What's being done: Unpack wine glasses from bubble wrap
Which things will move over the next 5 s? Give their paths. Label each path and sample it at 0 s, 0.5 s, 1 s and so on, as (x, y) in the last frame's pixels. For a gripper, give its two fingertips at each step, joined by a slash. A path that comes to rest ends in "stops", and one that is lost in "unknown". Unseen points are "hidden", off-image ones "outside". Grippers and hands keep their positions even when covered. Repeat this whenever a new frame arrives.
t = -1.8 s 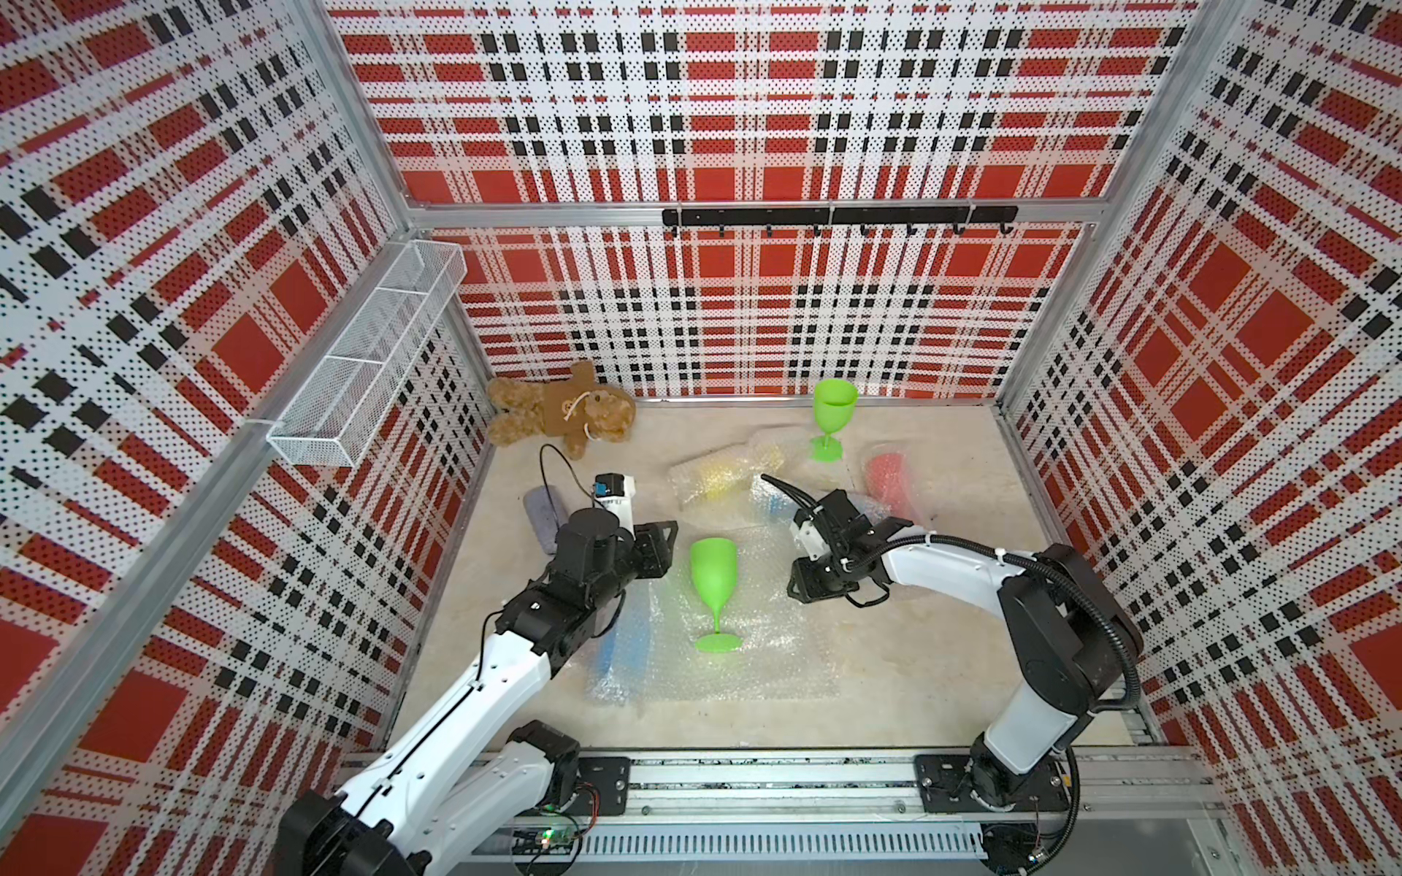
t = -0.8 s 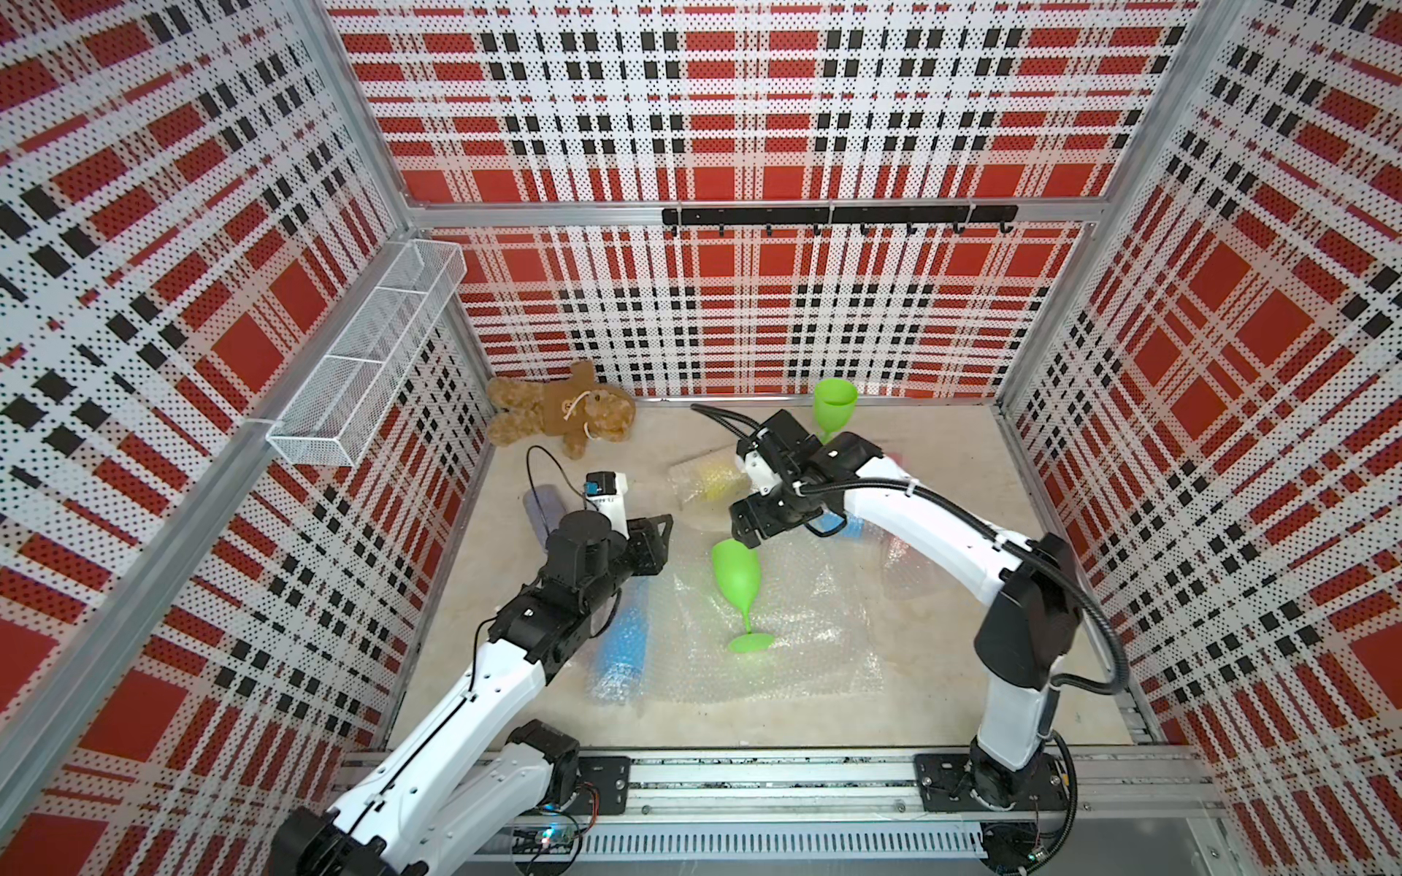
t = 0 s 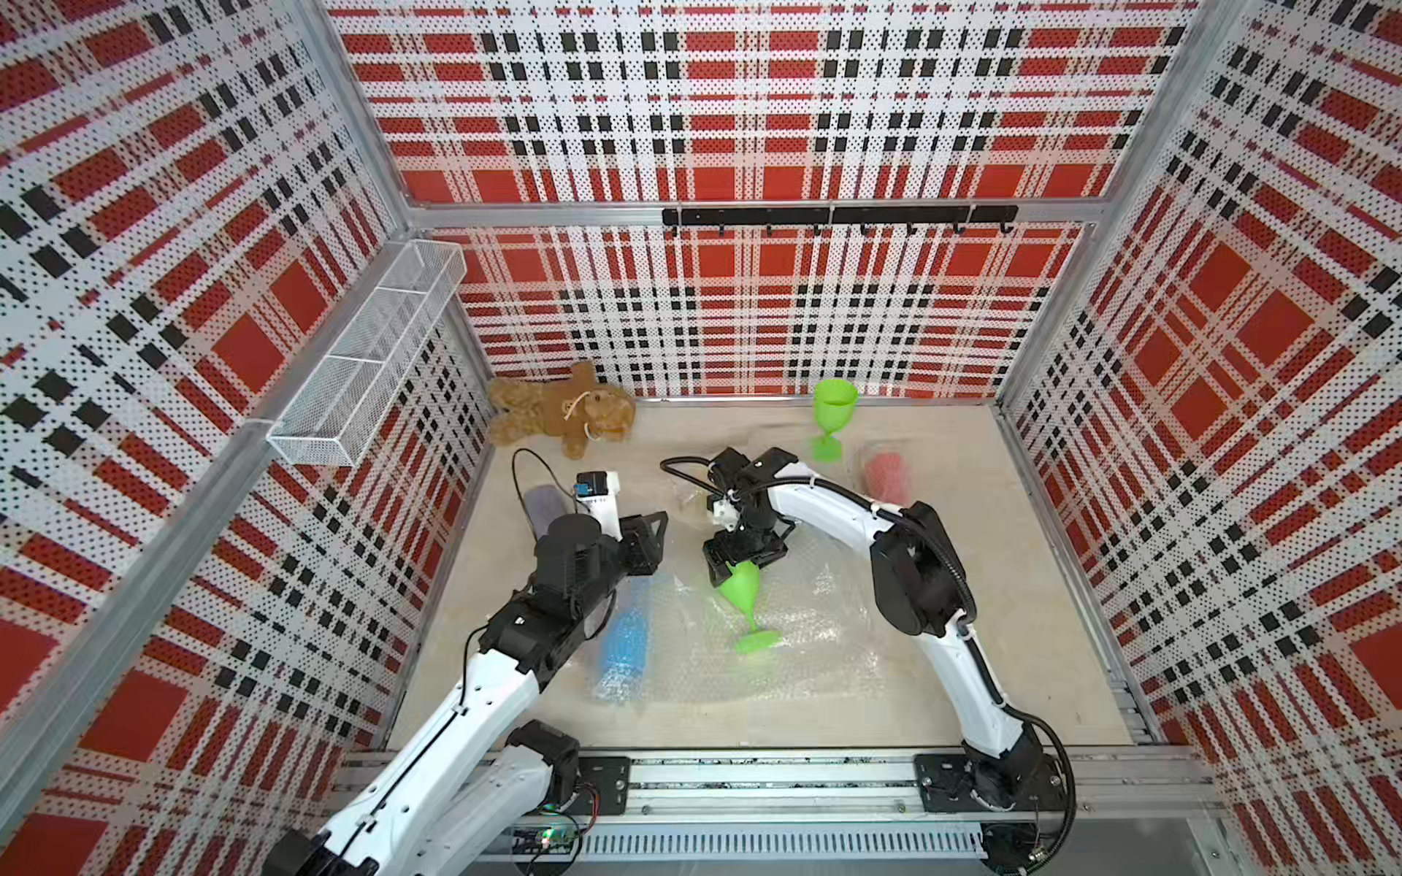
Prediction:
green wine glass: (743, 591) (745, 574) (809, 503) (873, 433) (919, 378) (897, 387) (878, 398) stops
robot's right gripper: (714, 584)/(754, 569) (715, 565)/(750, 554) (796, 434)/(835, 416) (853, 395)/(894, 382) (908, 366)/(946, 362) (876, 377)/(908, 368) (861, 392)/(890, 382) stops

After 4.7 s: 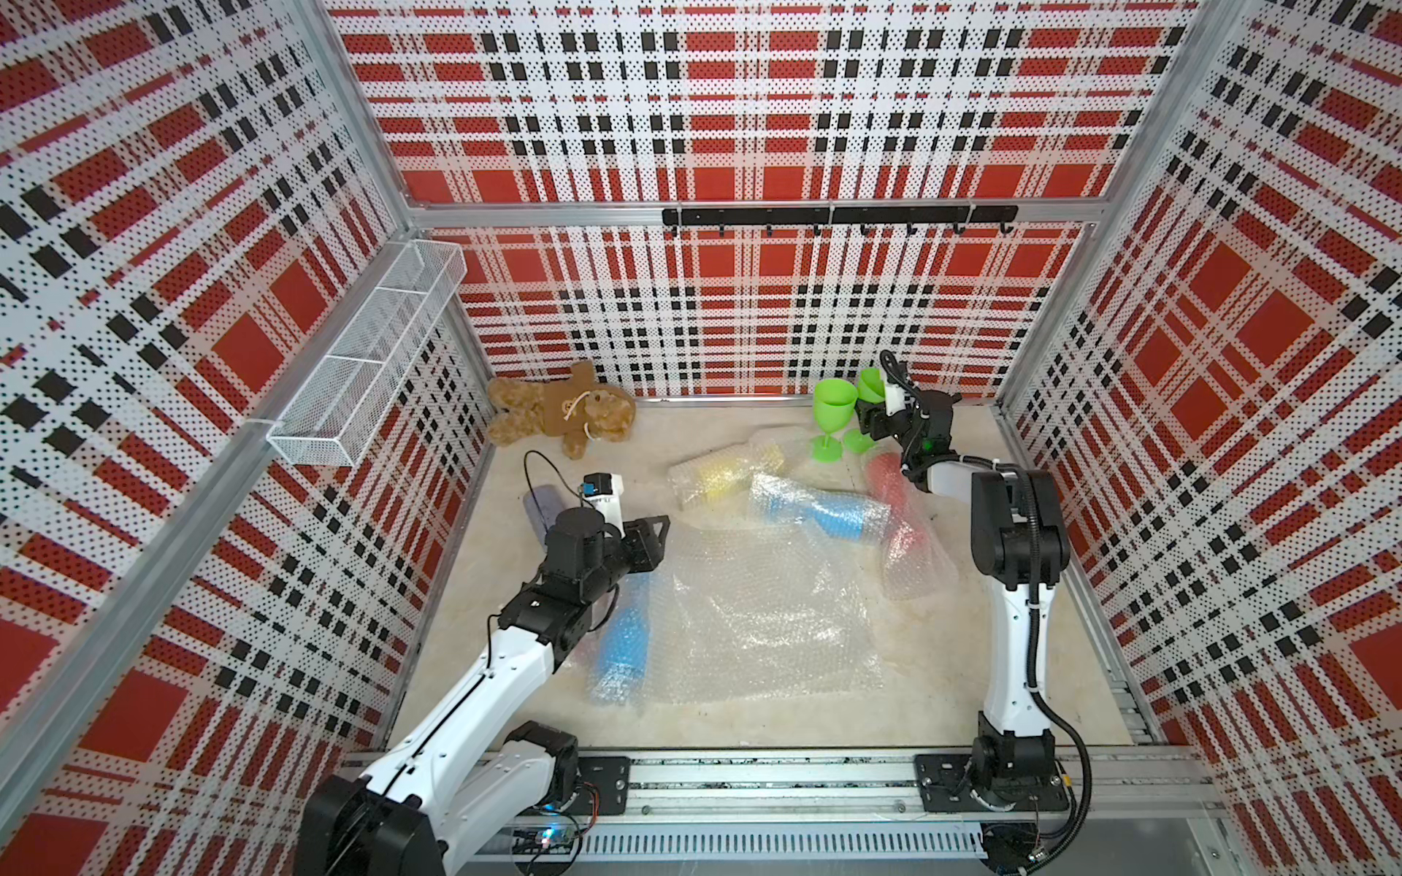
red wine glass: (894, 506) (894, 506) (894, 506) (894, 506) (894, 506) (894, 506) (894, 506) (897, 509) (921, 523) (852, 553) (778, 581)
clear bubble wrap sheet: (905, 523) (905, 523) (905, 523) (905, 523) (905, 523) (905, 523) (905, 523) (905, 523) (926, 537) (865, 576) (799, 612)
robot's right gripper: (856, 399)/(886, 388) (853, 404)/(889, 392) (854, 408)/(892, 396) (858, 395)/(899, 383) (888, 358)/(934, 348) (886, 426)/(932, 430) (879, 469)/(928, 476) (877, 474)/(915, 483) (914, 479)/(954, 490) (868, 449)/(909, 455) (744, 556)/(780, 558)

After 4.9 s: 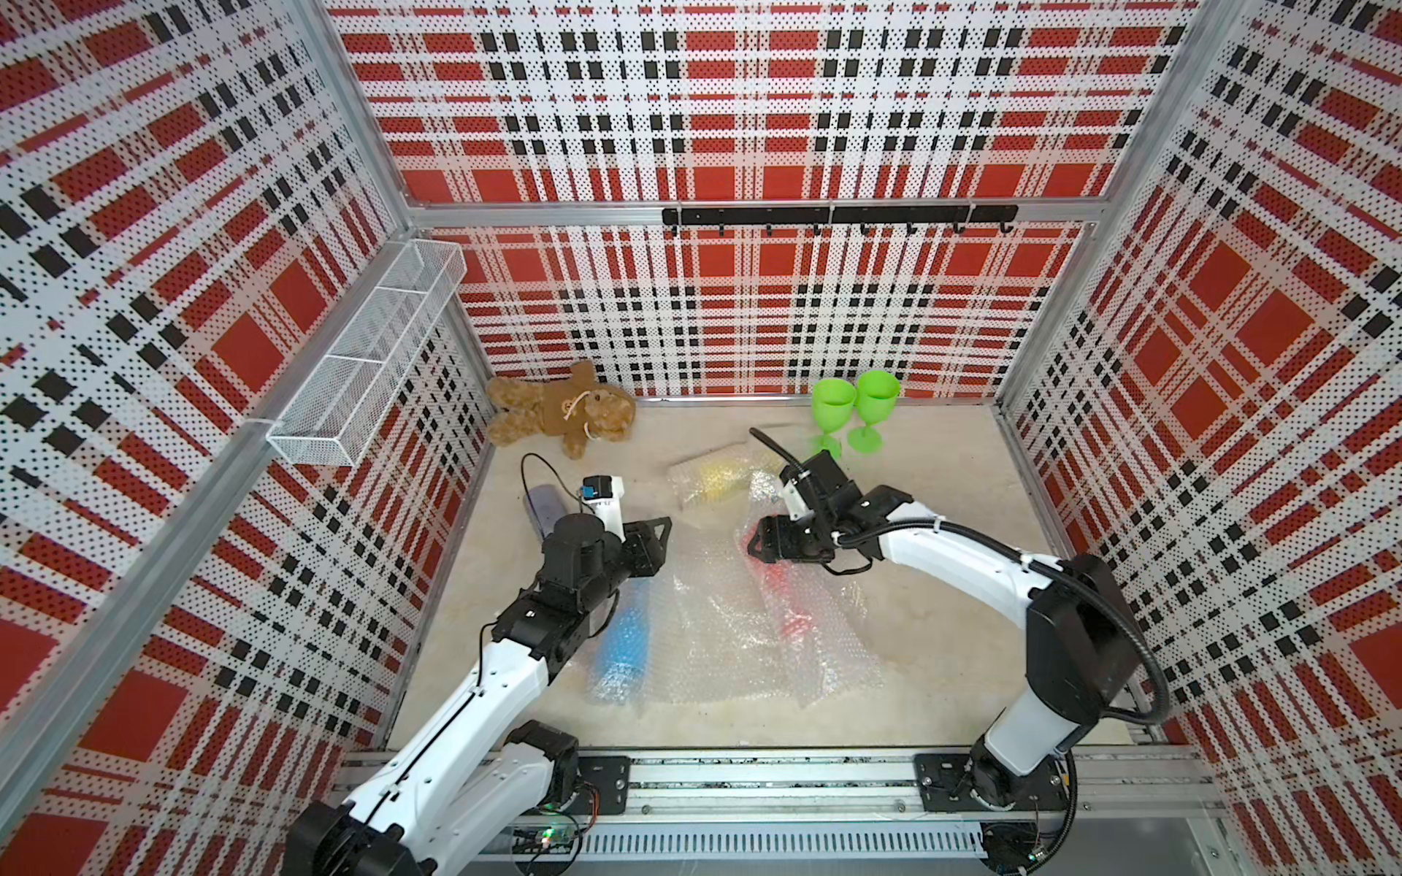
red wine glass: (778, 580) (779, 584) (781, 588) (782, 591) (790, 591) (792, 589) (776, 568) (751, 562) stops
clear bubble wrap sheet: (800, 611) (799, 615) (798, 618) (797, 622) (807, 619) (809, 615) (792, 599) (768, 591) stops
robot's left gripper: (646, 524)/(670, 522) (646, 525)/(669, 523) (667, 525)/(691, 524) (685, 536)/(708, 536) (683, 536)/(707, 535) (701, 549)/(724, 549) (736, 570)/(758, 569) (713, 551)/(734, 548) (715, 558)/(737, 555) (727, 580)/(750, 579) (729, 584)/(753, 583)
robot's right gripper: (753, 548)/(788, 549) (739, 553)/(783, 557) (757, 559)/(803, 550) (767, 578)/(812, 563) (792, 607)/(819, 592) (806, 599)/(814, 595) (793, 582)/(794, 582) (759, 576)/(776, 572) (754, 576)/(774, 570) (761, 572)/(763, 572) (755, 575)/(756, 575)

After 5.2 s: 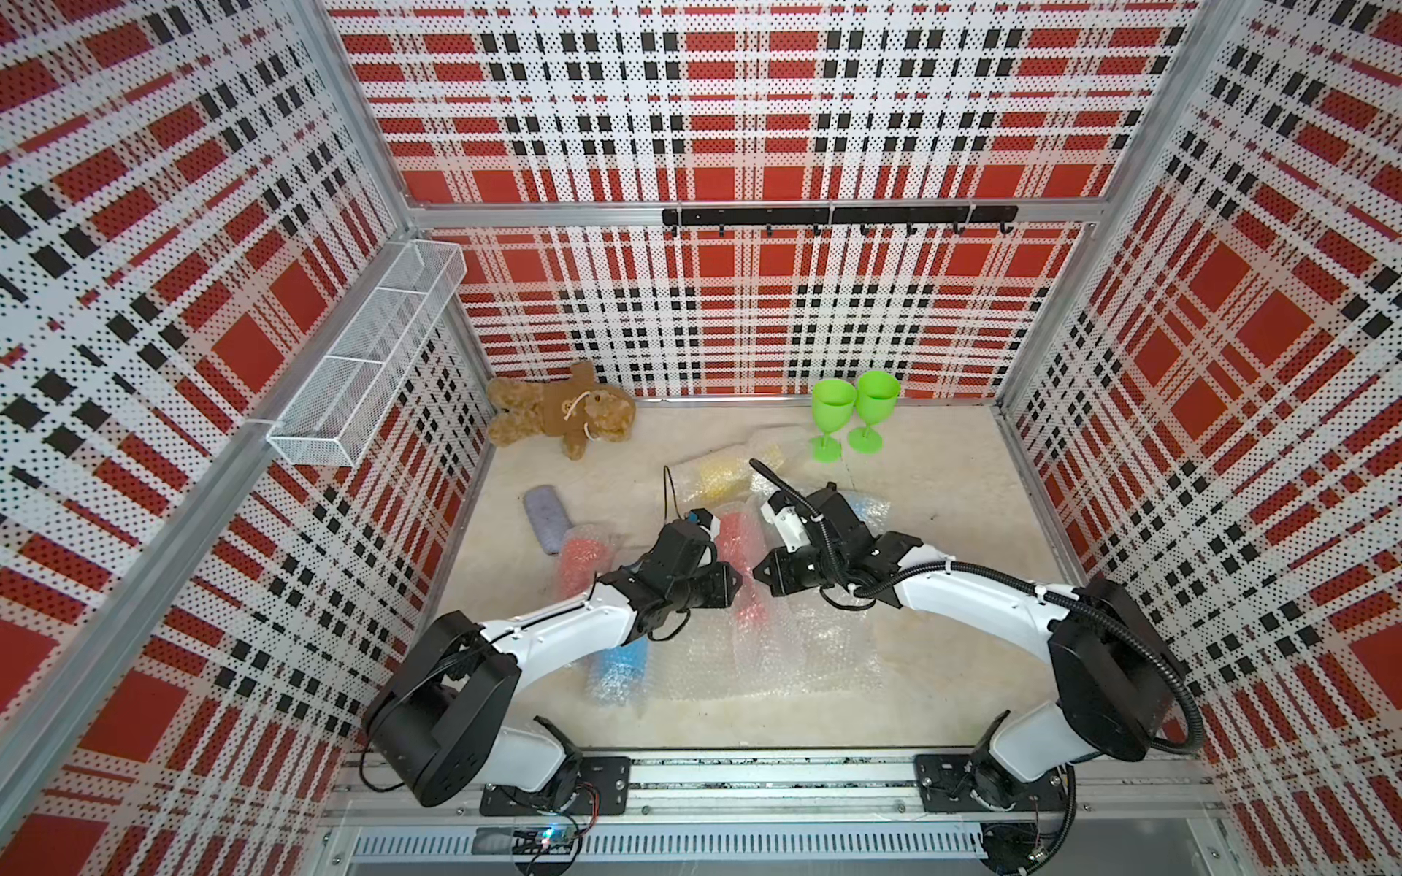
robot's left gripper: (727, 581)/(741, 580) (704, 566)/(728, 563) (721, 585)/(746, 584) (734, 580)/(736, 580) (737, 580)/(739, 580) (740, 581)/(741, 581) (726, 582)/(728, 582) (706, 592)/(708, 592) (683, 566)/(705, 561) (679, 526)/(701, 523) (700, 585)/(721, 584)
robot's right gripper: (754, 575)/(755, 574) (753, 577)/(755, 577) (752, 576)/(754, 576) (770, 574)/(772, 574) (780, 572)/(783, 571) (744, 560)/(771, 550) (769, 565)/(770, 565) (800, 562)/(802, 562) (797, 546)/(799, 546) (817, 556)/(819, 556) (836, 570)/(841, 571)

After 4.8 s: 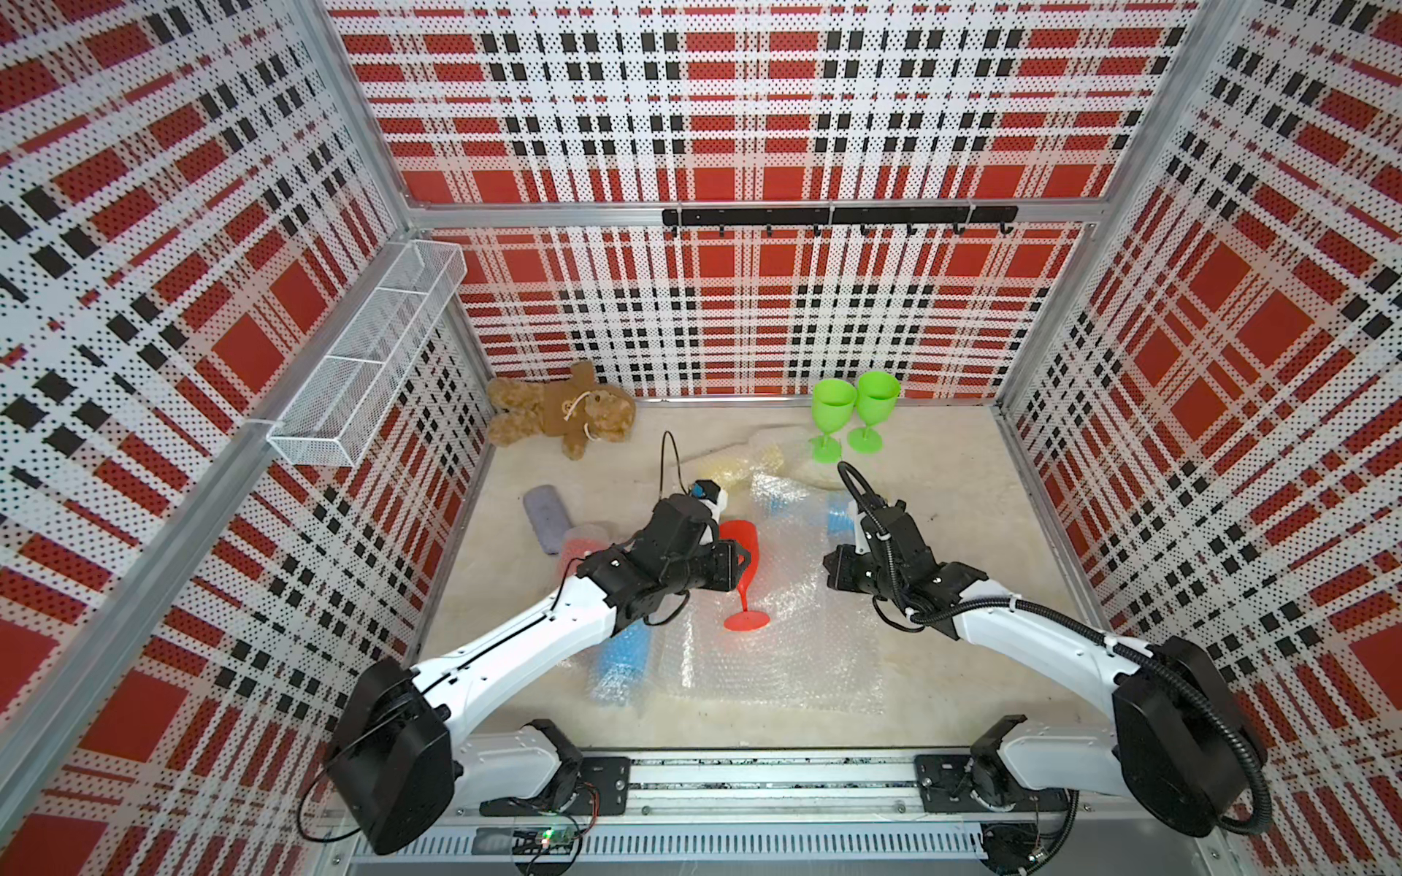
red wine glass: (740, 569) (754, 569) (762, 570) (762, 572) (766, 569) (785, 519) (831, 470) (890, 444) (912, 432) stops
robot's left gripper: (730, 555)/(748, 556) (686, 593)/(709, 590) (679, 524)/(705, 525) (670, 526)/(697, 530) (669, 525)/(696, 528) (668, 524)/(695, 528) (665, 525)/(692, 527) stops
robot's right gripper: (827, 560)/(829, 560) (841, 581)/(868, 586) (805, 495)/(851, 490) (743, 541)/(785, 532) (736, 560)/(777, 551) (742, 521)/(777, 513) (845, 431)/(883, 425) (913, 412)/(951, 410) (895, 415)/(930, 411) stops

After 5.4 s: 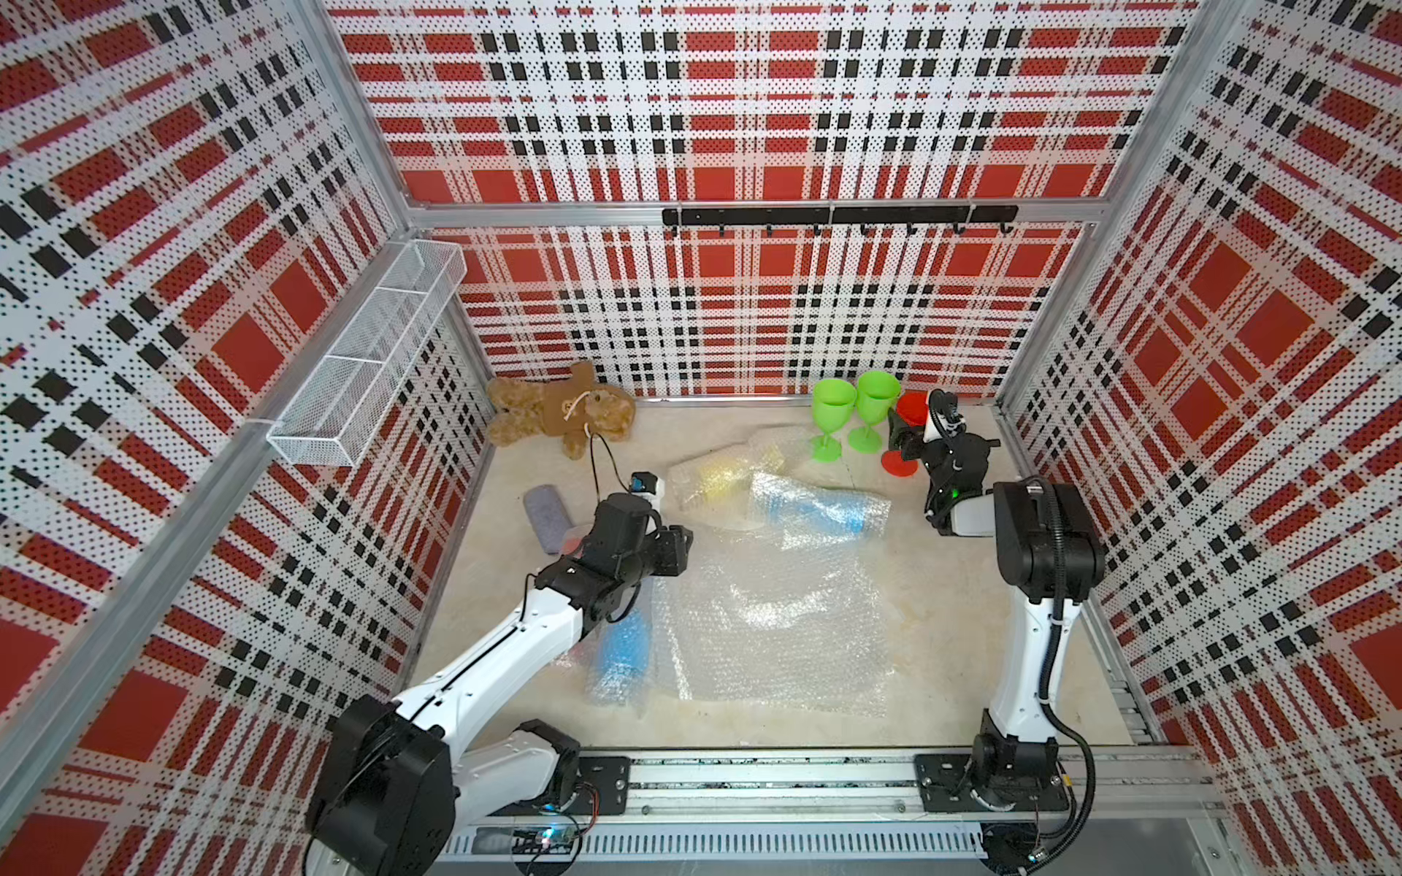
bubble-wrapped blue wine glass: (821, 508) (821, 508) (821, 508) (821, 508) (821, 508) (821, 508) (828, 506) (843, 498) (848, 496) (830, 545) (808, 609)
robot's left gripper: (665, 535)/(691, 536) (665, 535)/(691, 536) (664, 535)/(691, 535) (661, 528)/(687, 528) (656, 525)/(683, 525) (656, 522)/(683, 522) (655, 521)/(683, 521) (655, 521)/(682, 521) (654, 520)/(681, 521) (645, 516)/(672, 515) (642, 516)/(670, 515)
robot's right gripper: (891, 409)/(931, 403) (890, 409)/(935, 403) (893, 401)/(940, 393) (889, 345)/(948, 333) (800, 396)/(859, 365) (783, 500)/(809, 459) (780, 516)/(802, 474) (797, 506)/(811, 481) (801, 480)/(810, 461) (786, 550)/(781, 527) (814, 649)/(778, 619)

